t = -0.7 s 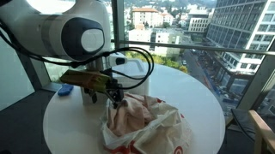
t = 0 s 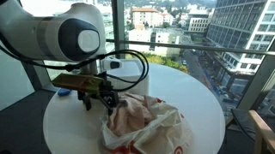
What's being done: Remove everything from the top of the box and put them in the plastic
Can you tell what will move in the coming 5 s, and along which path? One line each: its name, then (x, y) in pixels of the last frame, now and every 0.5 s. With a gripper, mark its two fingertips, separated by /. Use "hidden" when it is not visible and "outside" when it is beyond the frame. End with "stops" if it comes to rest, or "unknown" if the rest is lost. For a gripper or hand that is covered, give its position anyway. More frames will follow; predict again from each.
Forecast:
white and red plastic bag: (146, 126) (146, 126) (146, 126) (146, 126) (146, 126) (147, 125) (148, 123) (146, 115) (142, 110) (134, 115) (134, 116)
pink cloth: (130, 115) (130, 115) (130, 115) (130, 115) (130, 115) (135, 112) (140, 108) (146, 105) (146, 104) (135, 105) (133, 104)
gripper: (110, 114)/(90, 109) (106, 119)/(86, 115) (108, 118)/(88, 115) (111, 117)/(91, 115) (109, 118)/(98, 117) (109, 118)/(109, 118) (114, 95)/(113, 95) (117, 77)/(116, 77) (108, 70)/(107, 70) (94, 82)/(89, 81) (117, 78)/(97, 78)

